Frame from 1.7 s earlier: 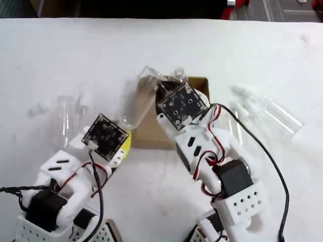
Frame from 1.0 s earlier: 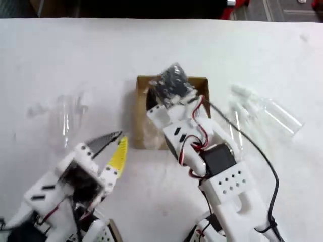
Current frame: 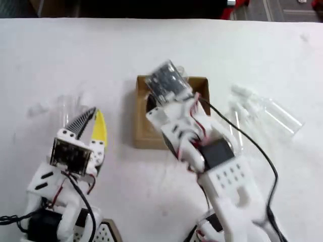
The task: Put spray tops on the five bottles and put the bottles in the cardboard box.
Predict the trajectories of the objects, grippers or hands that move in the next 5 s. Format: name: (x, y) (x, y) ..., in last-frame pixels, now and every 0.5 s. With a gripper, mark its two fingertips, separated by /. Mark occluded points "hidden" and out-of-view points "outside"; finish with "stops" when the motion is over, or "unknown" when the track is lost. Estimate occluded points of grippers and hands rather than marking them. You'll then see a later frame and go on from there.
clear plastic bottle: (158, 115) hidden hidden hidden hidden hidden (154, 86) (157, 94) (160, 104) (161, 114) (152, 123)
left gripper: (95, 107)/(98, 109) (80, 101)/(83, 102) (74, 99)/(77, 100) (74, 99)/(77, 100) (74, 99)/(77, 100) (74, 99)/(77, 100) (74, 99)/(77, 100) (78, 99)/(83, 100) (83, 99)/(91, 101) (89, 100)/(101, 102) (101, 103)/(120, 108)
right gripper: (149, 94)/(169, 87) (150, 107)/(170, 99) (150, 115)/(171, 106) (151, 119)/(172, 109) (152, 118)/(172, 108) (151, 111)/(171, 101) (149, 104)/(171, 94) (151, 110)/(173, 99) (153, 120)/(175, 107) (154, 129)/(176, 115) (146, 138)/(166, 122)

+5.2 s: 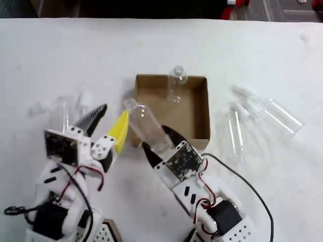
clear plastic bottle: (148, 127) (144, 127) (140, 127) (137, 128) (138, 127) stops
left gripper: (106, 104)/(128, 110) (106, 105)/(127, 109) (105, 106)/(127, 107) (105, 108)/(127, 106) (115, 111)/(126, 112) (117, 107)/(121, 109) (117, 106)/(126, 107) (118, 105)/(131, 107) (119, 107)/(138, 108) (119, 107)/(138, 108) (119, 105)/(131, 106)
right gripper: (142, 142)/(162, 125) (139, 143)/(158, 125) (135, 144)/(154, 126) (132, 145)/(151, 126) (133, 144)/(152, 126) (134, 143)/(153, 125) (133, 143)/(153, 125) (135, 144)/(155, 125) stops

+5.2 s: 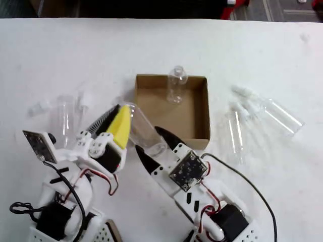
clear plastic bottle: (141, 127) (140, 125) (142, 111) (144, 103) (146, 102) (144, 104) (150, 100) (147, 101) (144, 103) (141, 103) (154, 94)
left gripper: (119, 104)/(128, 105) (115, 101)/(120, 102) (89, 92)/(96, 92) (110, 95)/(131, 96) (119, 83)/(140, 82) (118, 78)/(139, 76) (124, 69)/(143, 66) (129, 71)/(151, 69) (133, 72)/(158, 71) (130, 71)/(156, 69) (126, 70)/(152, 65)
right gripper: (135, 145)/(154, 126) (134, 143)/(154, 125) (136, 129)/(157, 111) (137, 121)/(159, 104) (139, 120)/(161, 103) (138, 122)/(160, 104) (142, 119)/(165, 103) (140, 121)/(162, 104) (138, 123)/(159, 104) (136, 124)/(156, 105) (148, 112)/(170, 97)

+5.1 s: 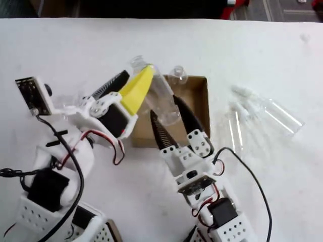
clear plastic bottle: (157, 91) (161, 89) (160, 90) (155, 92) (153, 93) (152, 93) (155, 92) (151, 87) (153, 84) (156, 85) (155, 86)
left gripper: (126, 70)/(151, 65) (122, 72)/(146, 67) (126, 64)/(149, 60) (132, 61)/(152, 55) (131, 59)/(144, 56) (130, 59)/(143, 56) (133, 58)/(144, 55) (133, 53)/(146, 53) (145, 52)/(157, 53) (152, 58)/(164, 60) (153, 60)/(164, 62)
right gripper: (151, 109)/(174, 95) (153, 108)/(176, 94) (152, 108)/(175, 94) (148, 111)/(170, 96) (147, 112)/(168, 97) (147, 112)/(168, 97) (148, 114)/(174, 95) (179, 101)/(210, 90) (210, 92)/(240, 89) (229, 89)/(259, 91) (231, 95)/(260, 98)

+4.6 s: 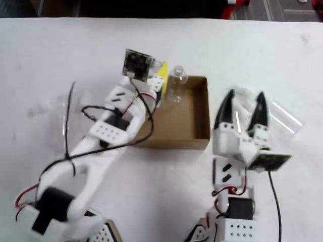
left gripper: (153, 59)/(166, 62) (153, 60)/(164, 62) (153, 60)/(163, 63) (152, 61)/(159, 63) (152, 60)/(162, 63) (151, 59)/(164, 62) (142, 53)/(157, 55) (100, 66)/(119, 64) (62, 114)/(83, 113) (56, 130)/(77, 130) (56, 131)/(76, 131)
right gripper: (233, 89)/(262, 91) (231, 96)/(259, 100) (230, 104)/(255, 109) (225, 103)/(251, 107) (224, 103)/(245, 106) (224, 103)/(239, 105) (224, 103)/(236, 104) stops

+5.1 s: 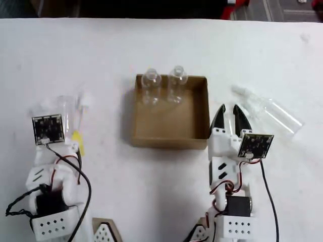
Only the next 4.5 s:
clear plastic bottle: (66, 123) (66, 123) (66, 123) (66, 123) (66, 123) (66, 123) (66, 123) (66, 123) (66, 123) (72, 116)
left gripper: (56, 131)/(76, 131) (56, 131)/(76, 131) (53, 132)/(74, 132) (52, 134)/(73, 134) (51, 137)/(72, 136) (50, 135)/(71, 134) (49, 132)/(71, 129) (52, 128)/(73, 126) (58, 127)/(80, 126) (58, 127)/(77, 126)
right gripper: (224, 103)/(236, 104) (219, 104)/(231, 103) (213, 105)/(226, 104) (213, 105)/(226, 104) (213, 105)/(226, 104) (213, 105)/(226, 104) (211, 105)/(224, 104) (209, 105)/(221, 104) stops

